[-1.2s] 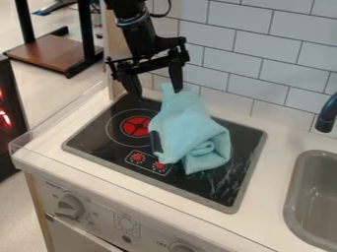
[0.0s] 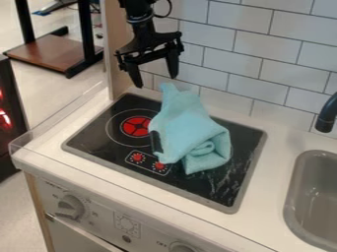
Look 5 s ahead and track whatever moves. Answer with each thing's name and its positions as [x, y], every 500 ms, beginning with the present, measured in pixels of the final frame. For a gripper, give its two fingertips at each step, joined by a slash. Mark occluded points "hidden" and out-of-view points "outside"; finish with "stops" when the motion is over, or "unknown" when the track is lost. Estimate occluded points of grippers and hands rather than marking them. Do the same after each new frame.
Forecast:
light blue cloth: [188, 133] [188, 133] [188, 133] [188, 133] [186, 131] [181, 126] [178, 132] [175, 147] [174, 160] [173, 166] [171, 166]
black robot gripper: [140, 87]/[174, 78] [143, 91]/[174, 82] [147, 94]/[173, 85] [153, 97]/[169, 92] [156, 90]/[163, 88] [150, 72]/[157, 70] [148, 77]/[156, 75] [148, 100]/[156, 98] [162, 134]/[169, 131] [169, 162]/[176, 159] [166, 162]/[181, 163]

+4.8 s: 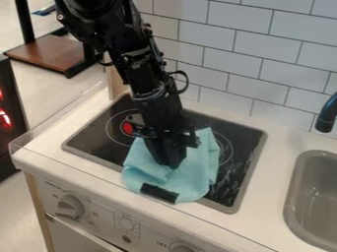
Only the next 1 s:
black robot gripper: [171, 168]/[177, 166] [158, 153]/[188, 158] [165, 118]/[204, 121]

